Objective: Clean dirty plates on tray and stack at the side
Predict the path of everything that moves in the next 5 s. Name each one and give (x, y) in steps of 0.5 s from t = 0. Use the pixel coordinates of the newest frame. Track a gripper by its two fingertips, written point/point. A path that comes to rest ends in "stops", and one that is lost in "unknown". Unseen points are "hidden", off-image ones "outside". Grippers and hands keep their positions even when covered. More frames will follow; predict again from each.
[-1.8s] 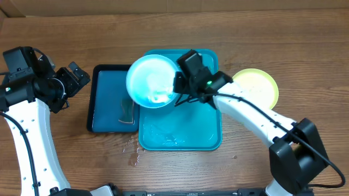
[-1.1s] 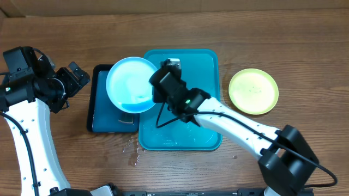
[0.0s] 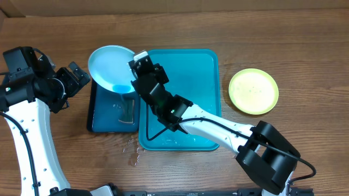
light blue plate: (114, 69) (101, 62) (100, 60) (101, 60) (102, 62) (104, 64) (106, 66) (110, 70) (116, 70) (138, 59) (201, 57)
robot's right gripper: (143, 61)/(143, 61) (132, 54)/(132, 54) (132, 54)/(133, 53) (133, 54)/(133, 54) (134, 57)/(134, 57) (135, 58)/(135, 58) (135, 58)/(135, 58) (137, 60)/(137, 60) (150, 64)/(150, 64) (161, 60)/(161, 60) (232, 60)/(232, 60)

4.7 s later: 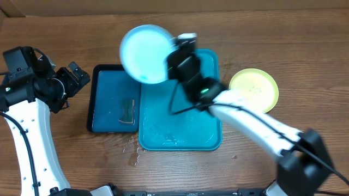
light blue plate: (148, 54) (228, 58) (258, 83) (253, 91) (253, 91) (250, 90) (246, 90) stops
robot's right gripper: (182, 54)/(182, 54) (255, 69)/(255, 70) (281, 97)/(281, 97) (272, 100)/(280, 107) (260, 103)/(270, 111) (249, 109)/(258, 116) (239, 110)/(250, 117) (245, 91)/(262, 99) (243, 79)/(268, 83) stops

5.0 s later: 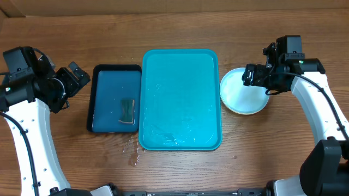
robot's right gripper: (243, 79)/(268, 83) (243, 71)/(270, 71) (266, 83)/(302, 77) (288, 125)/(331, 114) (286, 144)/(327, 132) (278, 137)/(317, 122) (294, 142)/(344, 122) (274, 120)/(314, 106) (261, 113)/(296, 102) (248, 111)/(276, 105) (246, 114)/(275, 108)

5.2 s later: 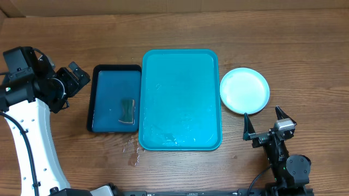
robot's left gripper: (68, 97)/(88, 76) (68, 97)/(88, 76) (68, 97)/(88, 76) (68, 97)/(88, 76) (68, 97)/(88, 76) (82, 89)/(106, 73) (74, 93)/(102, 78) (58, 107)/(94, 97) (39, 125)/(83, 120) (43, 148)/(86, 146) (34, 133)/(83, 139)

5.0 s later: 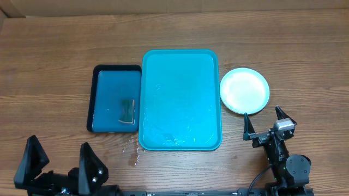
robot's left gripper: (34, 133)/(83, 139) (67, 109)/(106, 115) (84, 106)/(116, 108) (91, 114)/(118, 110) (90, 117)/(119, 113) stops

